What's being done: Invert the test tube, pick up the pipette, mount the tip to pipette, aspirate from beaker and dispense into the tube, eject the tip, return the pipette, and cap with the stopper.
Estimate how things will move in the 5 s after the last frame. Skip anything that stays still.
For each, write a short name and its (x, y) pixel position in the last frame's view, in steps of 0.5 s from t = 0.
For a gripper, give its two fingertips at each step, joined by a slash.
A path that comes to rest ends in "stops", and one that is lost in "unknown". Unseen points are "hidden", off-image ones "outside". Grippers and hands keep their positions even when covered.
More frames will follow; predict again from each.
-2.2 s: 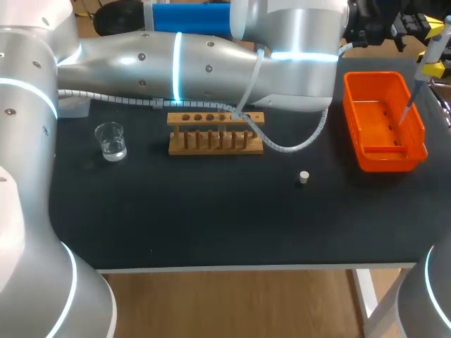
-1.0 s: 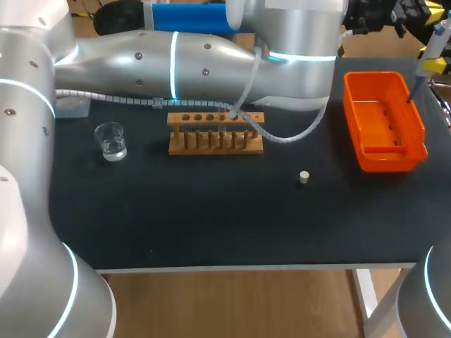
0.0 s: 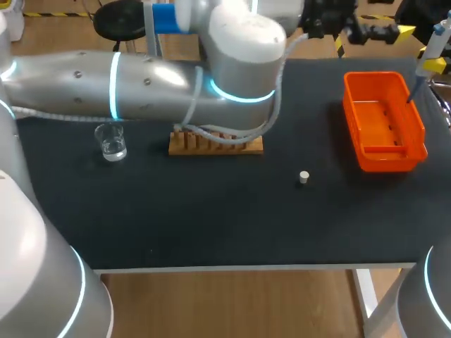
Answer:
grey and blue pipette: (431, 58) (431, 58) (431, 58) (431, 58) (431, 58) (431, 58) (431, 58) (431, 58) (413, 61) (363, 72) (312, 79)
robot's left gripper: outside/(414, 28) (352, 20)/(368, 51) (305, 44)/(321, 74) (270, 51)/(284, 80) (241, 51)/(253, 79) (228, 57)/(239, 84) (231, 54)/(243, 81) stops
robot's right gripper: (421, 63)/(417, 55) (421, 63)/(417, 55) (421, 63)/(417, 55) (421, 63)/(417, 55) (421, 63)/(417, 55) (421, 63)/(417, 55) (421, 63)/(417, 55) (421, 63)/(417, 55) (407, 68)/(402, 60) (350, 88)/(346, 81) (298, 91)/(294, 84)

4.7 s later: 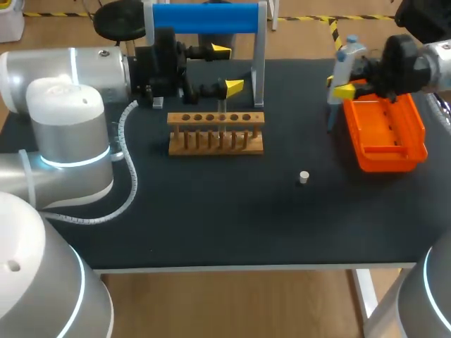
grey and blue pipette: (341, 78) (292, 80) (264, 78) (245, 76) (236, 75) (233, 75) stops
robot's left gripper: (232, 53)/(243, 81) (232, 53)/(243, 81) (232, 53)/(243, 81) (232, 53)/(243, 81) (232, 55)/(242, 79) (235, 60)/(240, 74) stops
robot's right gripper: (329, 91)/(325, 85) (280, 93)/(276, 86) (251, 91)/(248, 83) (231, 92)/(228, 84) (223, 91)/(220, 83) (221, 90)/(219, 82) (219, 90)/(216, 82) (220, 94)/(215, 79) (251, 91)/(243, 64) (271, 70)/(270, 47) (257, 56)/(260, 35)

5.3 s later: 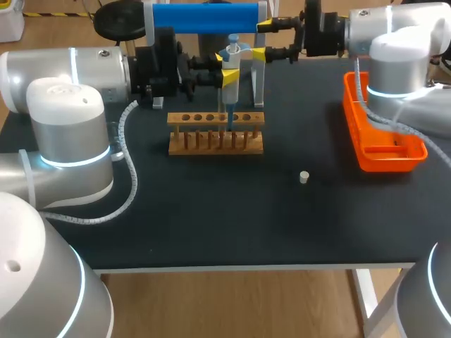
grey and blue pipette: (231, 75) (231, 75) (231, 75) (231, 75) (228, 74) (210, 66) (183, 58) (171, 48) (170, 39) (173, 33) (173, 30)
robot's left gripper: (236, 63)/(239, 70) (236, 63)/(239, 70) (236, 63)/(239, 70) (236, 63)/(239, 70) (236, 63)/(239, 70) (230, 60)/(234, 67) (180, 45)/(186, 51) (166, 33)/(174, 37) (166, 24)/(174, 27) (170, 15)/(179, 18) (168, 11)/(178, 12)
robot's right gripper: (249, 51)/(254, 30) (244, 49)/(252, 28) (239, 48)/(248, 26) (235, 44)/(245, 22) stops

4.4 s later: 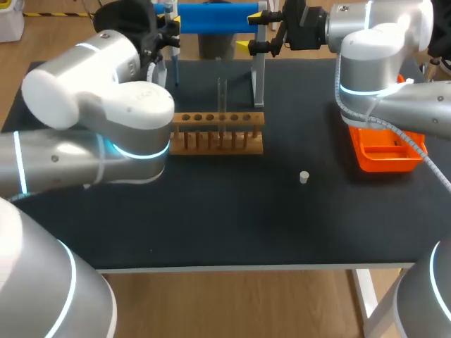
robot's left gripper: (169, 16)/(178, 18) (169, 11)/(178, 13) (169, 11)/(178, 12) (167, 11)/(176, 12) (165, 13)/(174, 13) (167, 14)/(175, 14) (168, 17)/(176, 17) (168, 20)/(177, 20) (169, 21)/(177, 21) (159, 19)/(189, 19) (158, 3)/(191, 4)

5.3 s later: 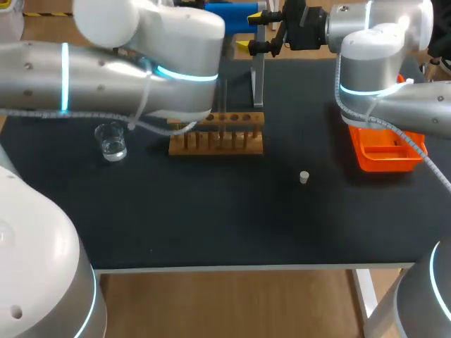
robot's left gripper: outside/(198, 3) (170, 10)/(201, 25) (181, 37)/(201, 61) (197, 49)/(208, 73) (211, 61)/(216, 84) (220, 67)/(226, 90) (226, 77)/(234, 101) (226, 81)/(233, 105) (229, 83)/(234, 107) (231, 85)/(236, 108) (233, 86)/(237, 109)

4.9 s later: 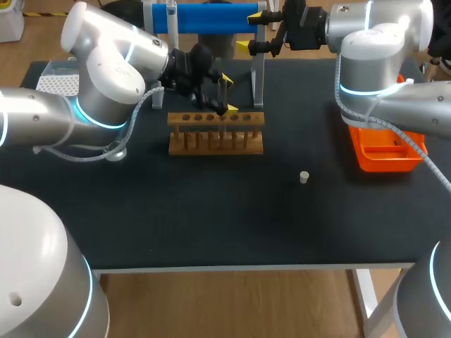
robot's right gripper: (235, 44)/(245, 22) (235, 44)/(245, 22) (235, 44)/(245, 22) (235, 44)/(245, 22) (245, 50)/(255, 28) (286, 67)/(296, 43) (318, 106)/(329, 82) (328, 147)/(340, 124) (315, 168)/(328, 145) (307, 181)/(320, 159) (304, 186)/(317, 163)

